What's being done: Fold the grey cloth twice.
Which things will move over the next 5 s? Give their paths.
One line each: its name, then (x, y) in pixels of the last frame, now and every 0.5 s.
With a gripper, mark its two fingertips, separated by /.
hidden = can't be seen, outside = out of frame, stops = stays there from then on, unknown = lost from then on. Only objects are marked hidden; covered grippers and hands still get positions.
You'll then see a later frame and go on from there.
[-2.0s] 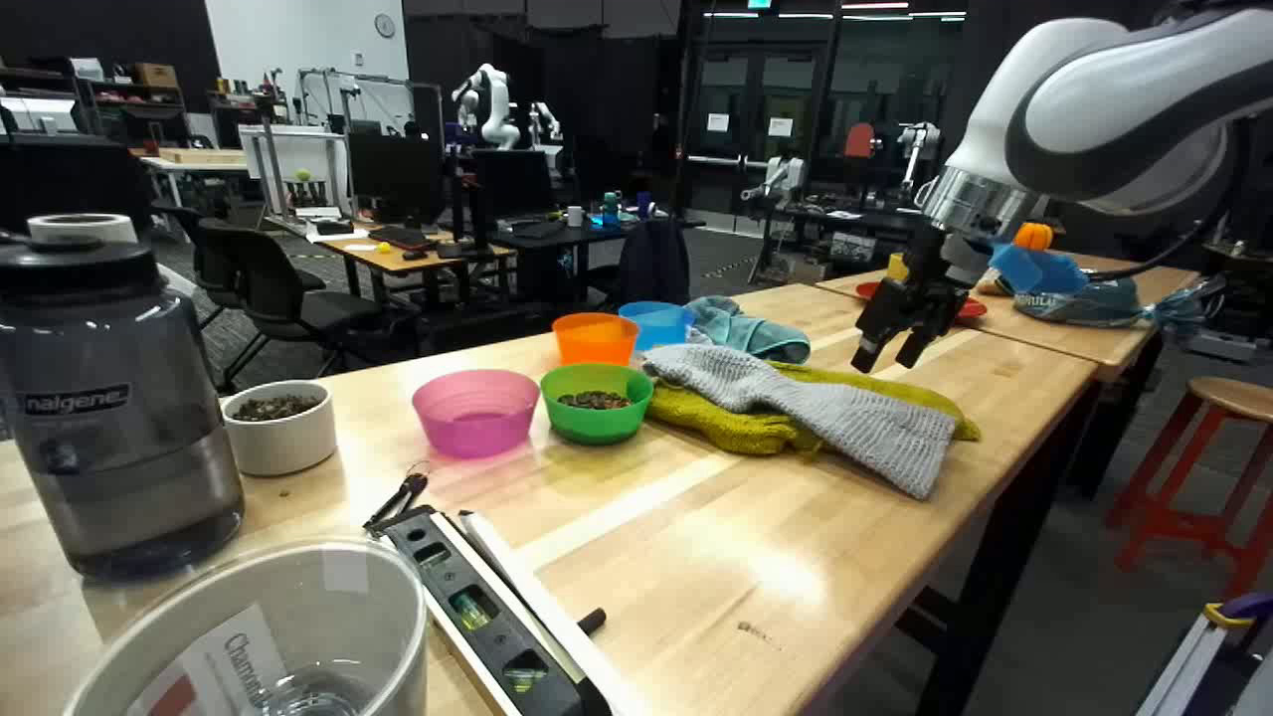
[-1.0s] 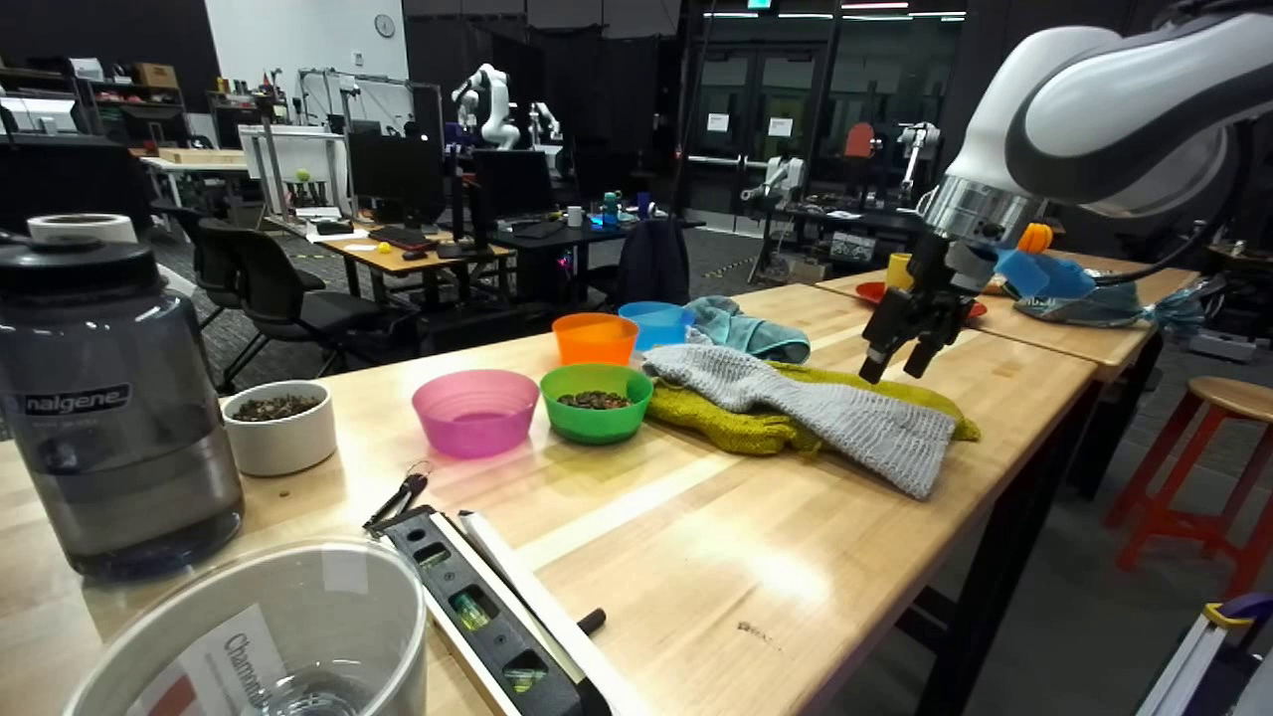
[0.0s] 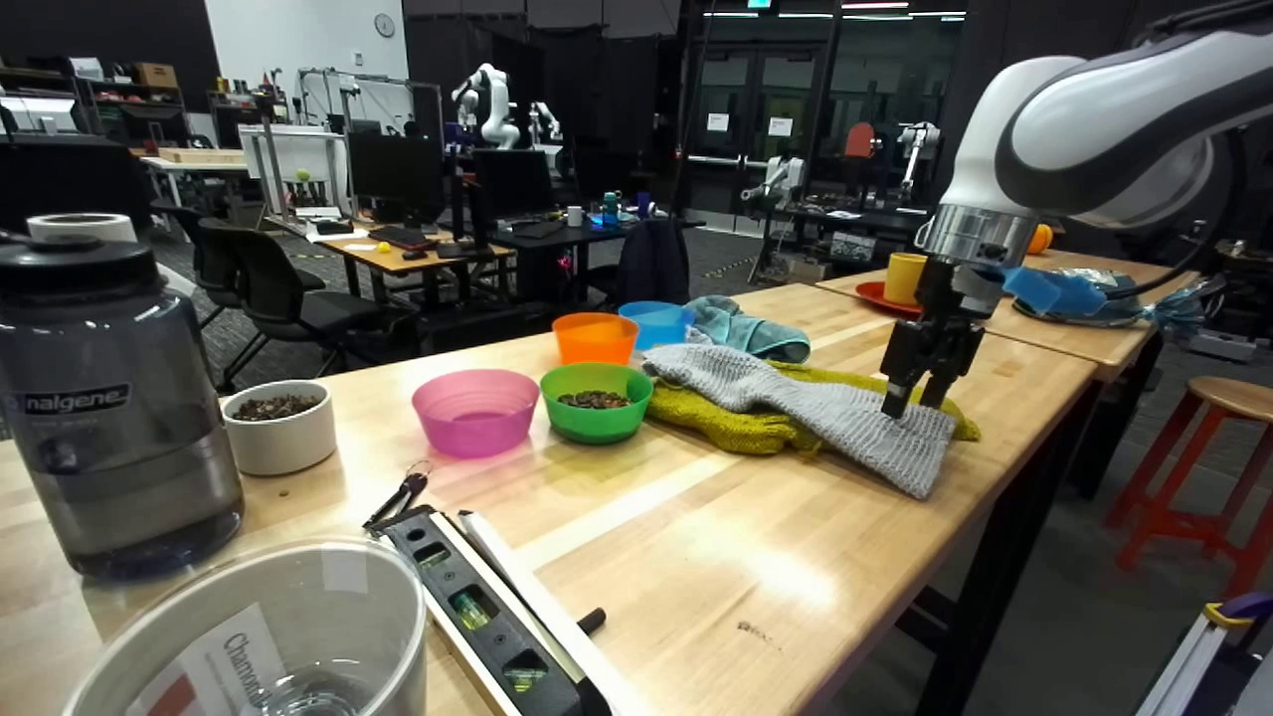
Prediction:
grey knitted cloth: (820, 410) (820, 409) (820, 406) (826, 386) (833, 372) (842, 366) stops
gripper: (925, 411)/(891, 418) (914, 425)/(901, 427) (909, 407)/(908, 407) (904, 354)/(902, 354) (907, 323)/(905, 323) (907, 316)/(906, 317) (912, 316)/(911, 316) (911, 307)/(910, 308) (912, 296)/(896, 302) (905, 276)/(869, 286) (894, 263)/(851, 272)

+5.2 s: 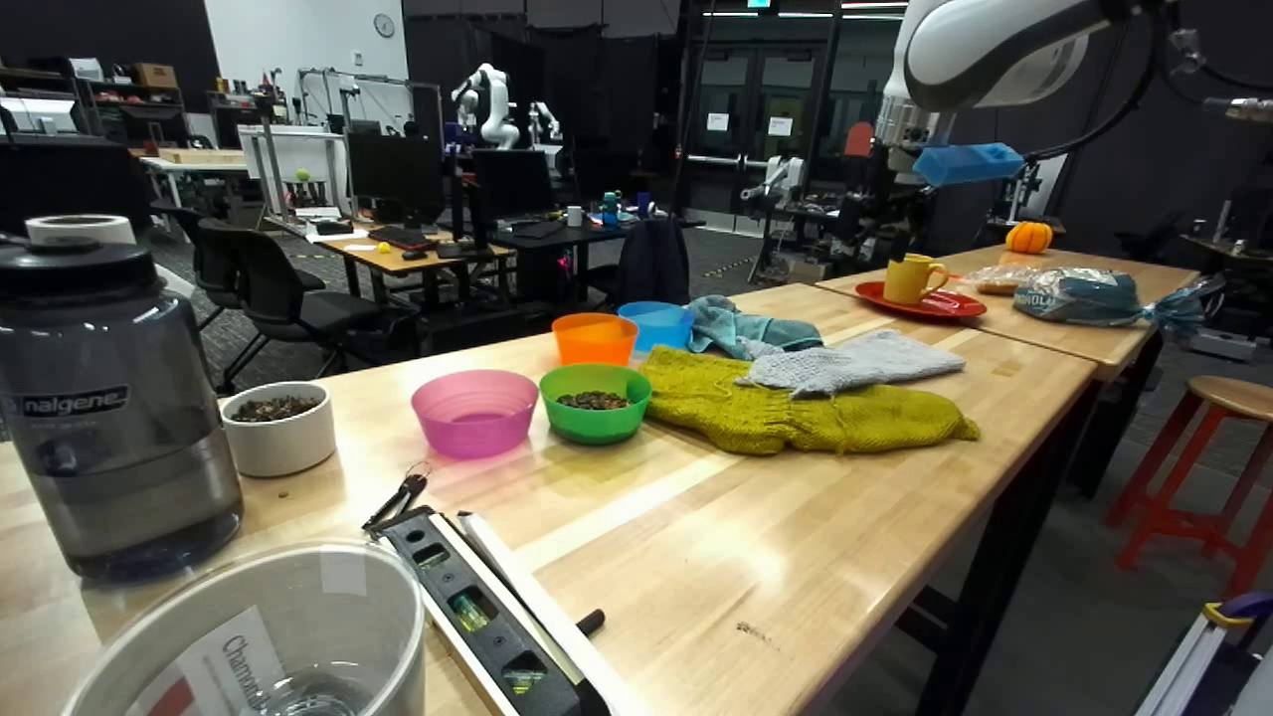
gripper: (893, 263)/(848, 272) (881, 268)/(835, 285) (855, 275)/(813, 303) (845, 277)/(804, 306) (845, 277)/(803, 307) (844, 284)/(803, 314) (829, 303)/(788, 334) (808, 322)/(768, 353) (780, 323)/(754, 354) (768, 325)/(769, 357) (757, 340)/(770, 371)

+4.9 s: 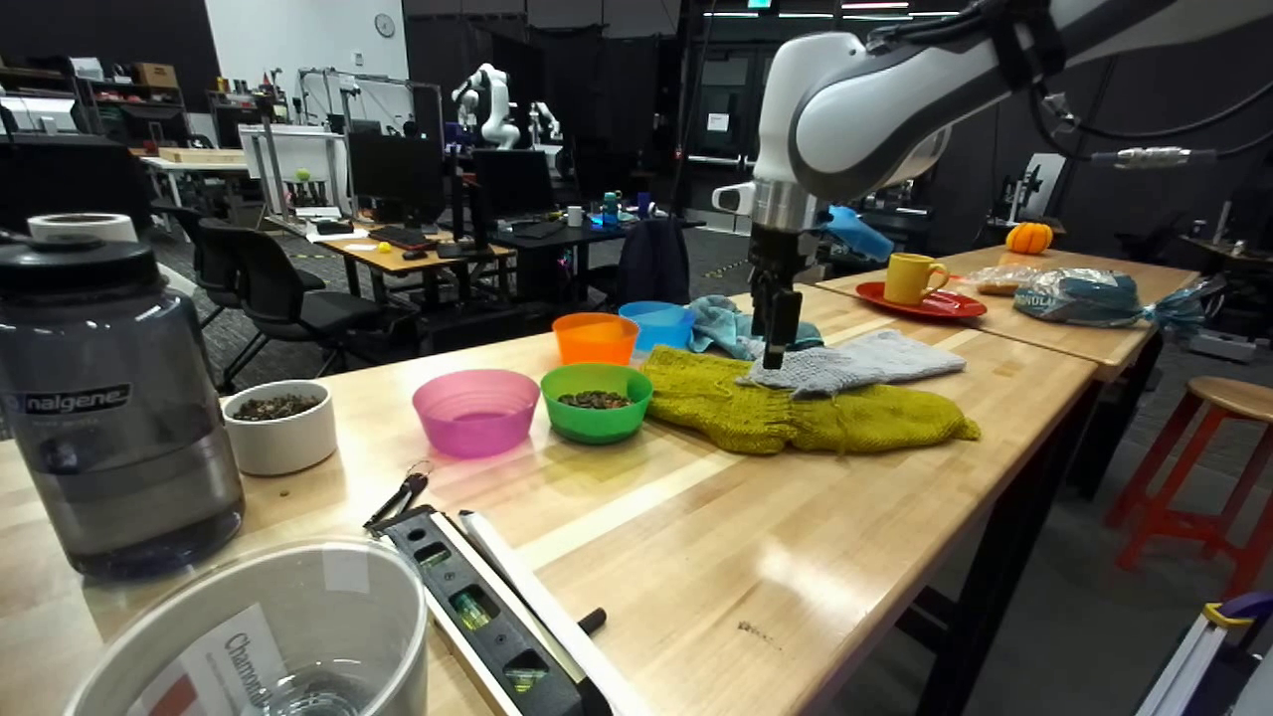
grey knitted cloth: (851, 364) (851, 364) (851, 366) (851, 366) (853, 363) (865, 360) (871, 358) stops
gripper: (758, 338)/(771, 369) (756, 351)/(774, 381) (757, 364)/(777, 392) (759, 378)/(767, 391) (761, 380)/(763, 382) (779, 358)/(781, 360) (793, 352)/(794, 353) (794, 350)/(796, 355) (794, 347)/(795, 348) (811, 334)/(812, 335) (852, 316)/(852, 317)

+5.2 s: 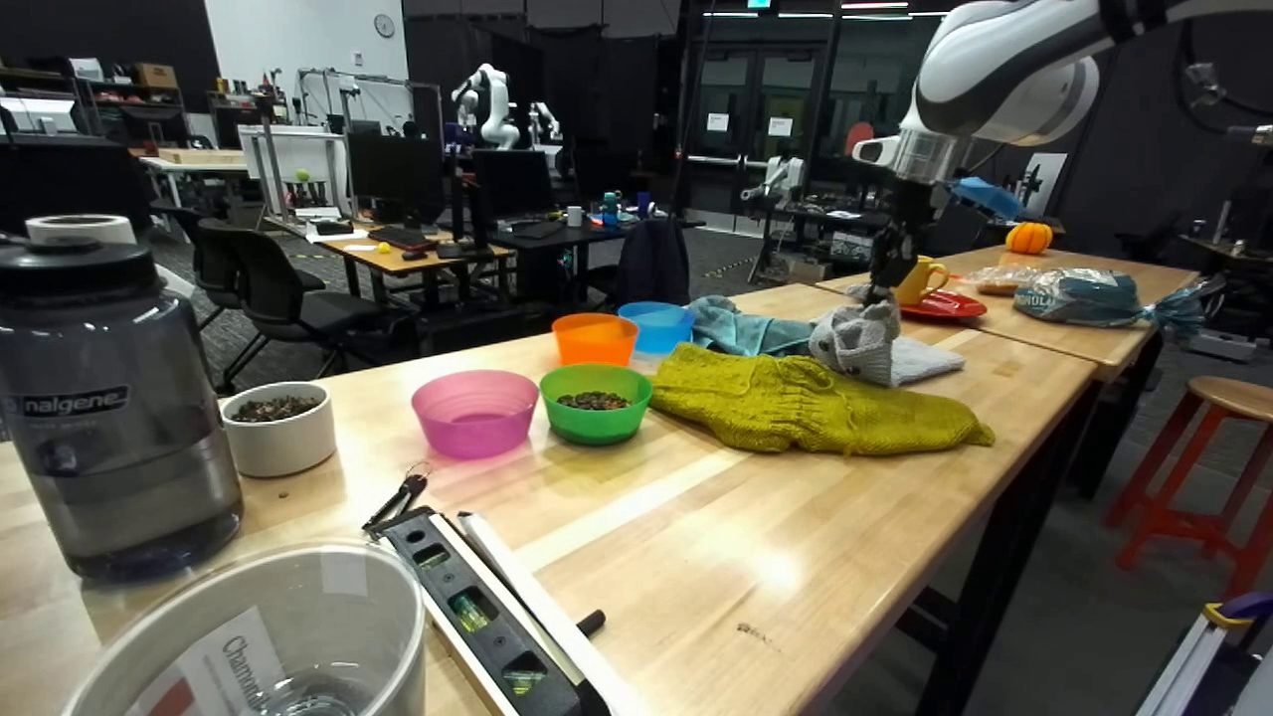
grey knitted cloth: (873, 348) (886, 346) (899, 344) (907, 345) (907, 353) stops
gripper: (870, 310)/(871, 311) (907, 298)/(908, 299) (927, 286)/(928, 287) (927, 281)/(932, 289) (914, 263)/(923, 282) (883, 264)/(879, 284) (873, 282)/(850, 303) (883, 304)/(844, 329) (889, 320)/(847, 346) (891, 331)/(848, 357) (901, 338)/(857, 363)

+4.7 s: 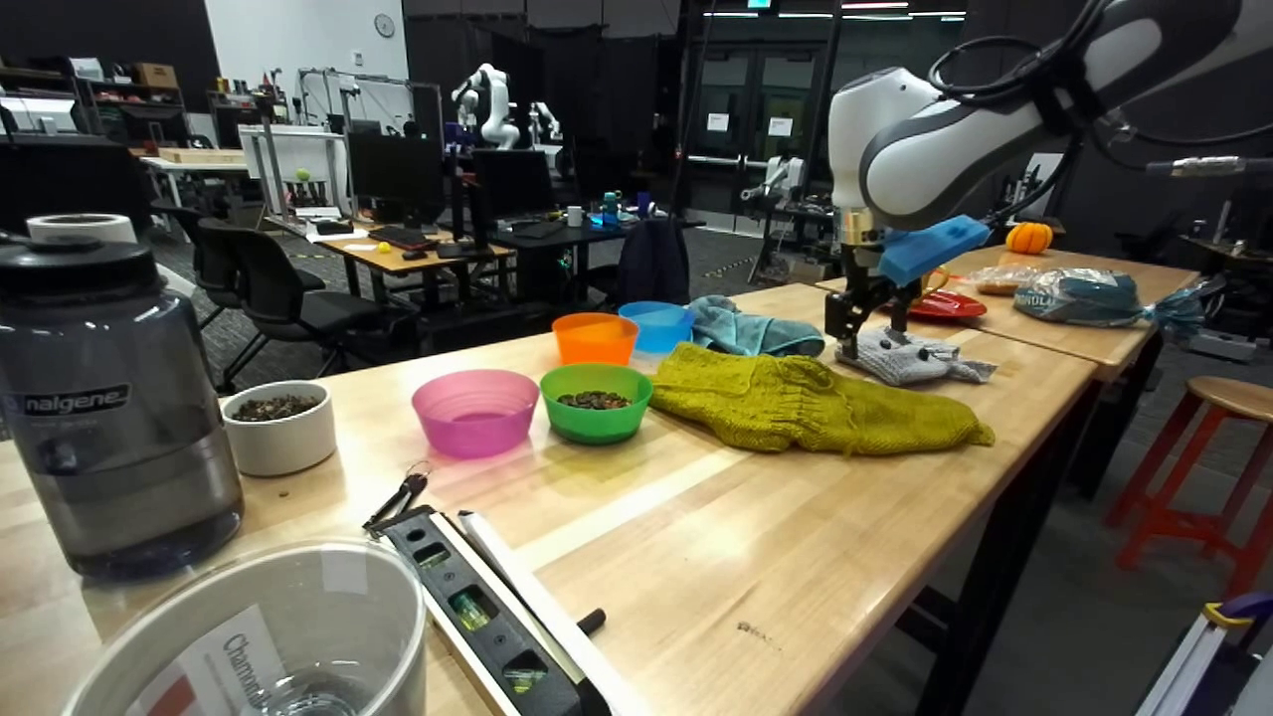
grey knitted cloth: (907, 358) (907, 360) (906, 360) (895, 358) (884, 355) (886, 350) (896, 345) (923, 340) (935, 333) (942, 333) (946, 337)
gripper: (896, 333)/(852, 358) (898, 343)/(856, 367) (882, 361)/(862, 372) (869, 365)/(866, 367) (842, 354)/(840, 355) (860, 332)/(858, 333) (912, 326)/(910, 326) (942, 319)/(940, 319) (950, 314)/(948, 314) (963, 316)/(961, 316) (966, 326)/(964, 326)

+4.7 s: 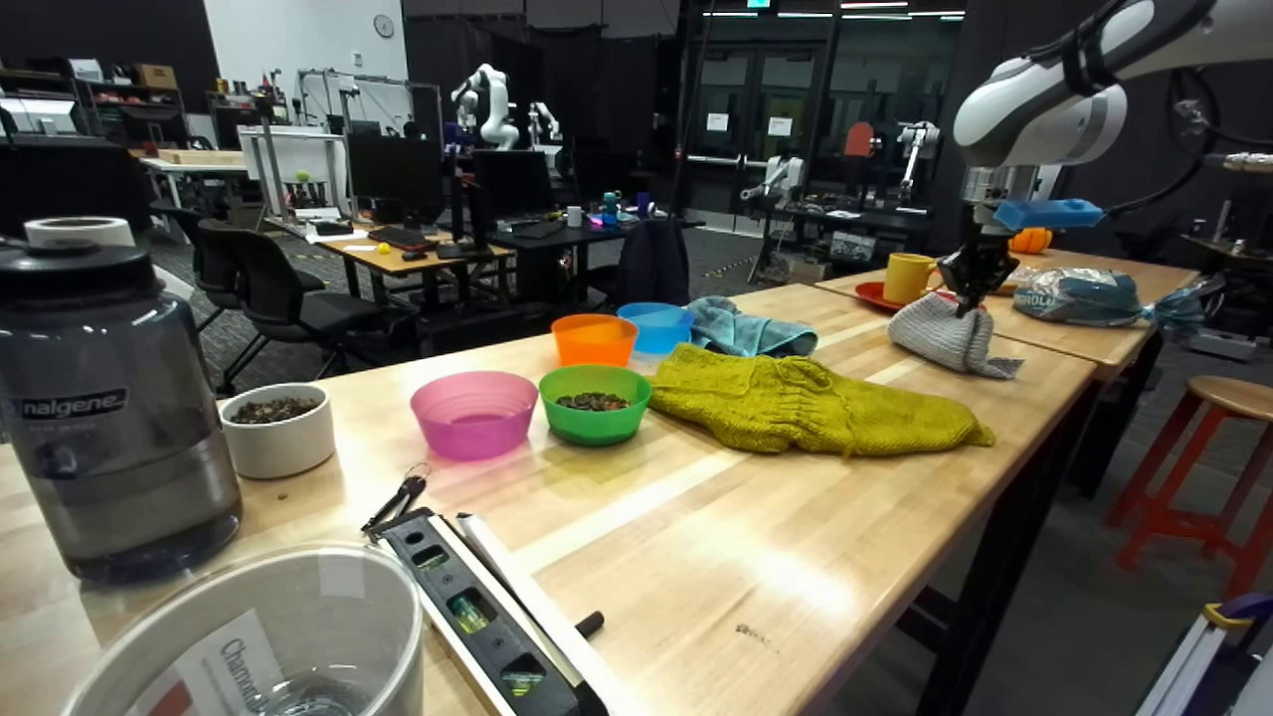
gripper: (966, 320)/(964, 320) (965, 332)/(963, 333) (971, 342)/(960, 343) (996, 340)/(960, 345) (997, 323)/(950, 327) (1000, 305)/(953, 307) (980, 285)/(936, 284) (976, 297)/(924, 290) (974, 312)/(915, 300) (972, 324)/(912, 310) (971, 337)/(911, 324)

